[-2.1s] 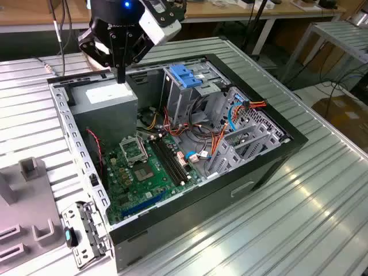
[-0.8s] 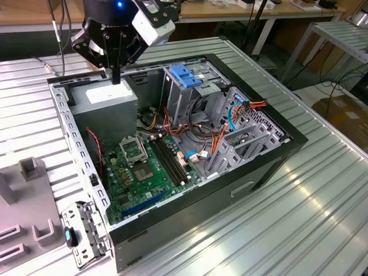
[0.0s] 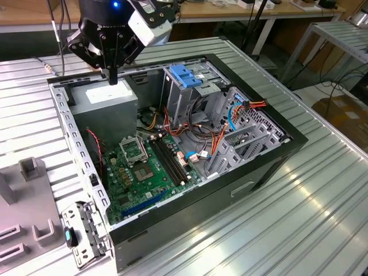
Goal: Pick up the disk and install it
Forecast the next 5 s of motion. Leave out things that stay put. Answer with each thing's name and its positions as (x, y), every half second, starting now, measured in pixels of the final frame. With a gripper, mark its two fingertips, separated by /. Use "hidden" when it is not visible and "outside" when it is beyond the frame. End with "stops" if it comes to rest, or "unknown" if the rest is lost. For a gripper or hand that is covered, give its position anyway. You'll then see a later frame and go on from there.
gripper: (114, 84)/(114, 84) (113, 85)/(113, 85) (112, 85)/(112, 85) (111, 85)/(111, 85) (110, 85)/(110, 85) (109, 85)/(108, 86) (108, 86)/(107, 86) (107, 86)/(106, 86) (106, 86)/(106, 86) stops

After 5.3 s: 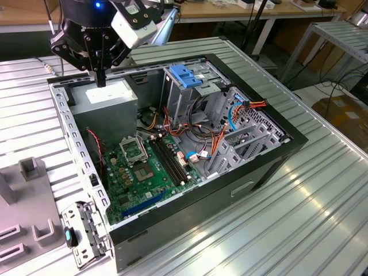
gripper: (103, 87)/(103, 87) (102, 87)/(101, 87) (101, 87)/(101, 87) (100, 87)/(100, 87) (99, 88)/(99, 88) (98, 88)/(98, 88) (97, 88)/(97, 88) (96, 88)/(96, 88) (95, 88)/(95, 88) stops

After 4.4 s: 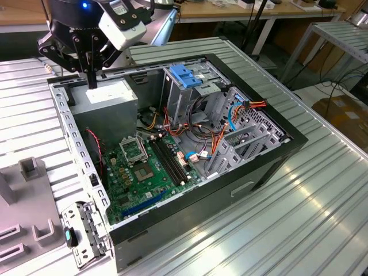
gripper: (94, 89)/(94, 89) (93, 89)/(93, 89) (92, 89)/(92, 89) (91, 89)/(91, 89) (90, 89)/(90, 90) (89, 90)/(89, 90) (88, 90)/(88, 90) (87, 90)/(87, 90) (86, 90)/(86, 90) (85, 91)/(85, 91) (83, 91)/(82, 91)

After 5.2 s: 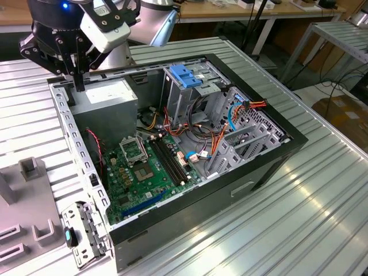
gripper: (82, 91)/(82, 91) (81, 92)/(80, 92) (79, 92)/(79, 92) (78, 92)/(77, 92) (77, 92)/(76, 92) (75, 93)/(75, 93) (74, 93)/(73, 93) (73, 93)/(72, 93) (71, 94)/(71, 94) stops

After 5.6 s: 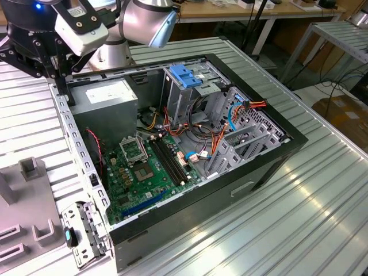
gripper: (66, 95)/(65, 95) (63, 95)/(62, 95) (60, 96)/(60, 96) (58, 96)/(58, 96) (56, 97)/(56, 97) (54, 97)/(54, 97) (52, 98)/(52, 98) (51, 98)/(50, 98) (49, 98)/(49, 98) (47, 99)/(47, 99) (45, 99)/(45, 99)

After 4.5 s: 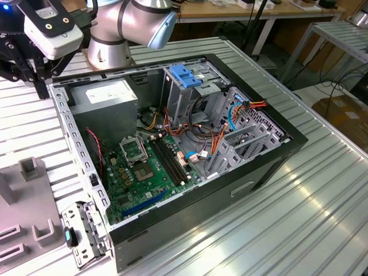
gripper: (47, 99)/(47, 99) (45, 99)/(45, 99) (44, 100)/(43, 100) (41, 100)/(41, 100) (40, 100)/(39, 101) (38, 101)/(37, 101) (36, 101)/(36, 101) (35, 102)/(34, 102) (34, 102)/(34, 102) (33, 102)/(32, 102) (30, 103)/(30, 103)

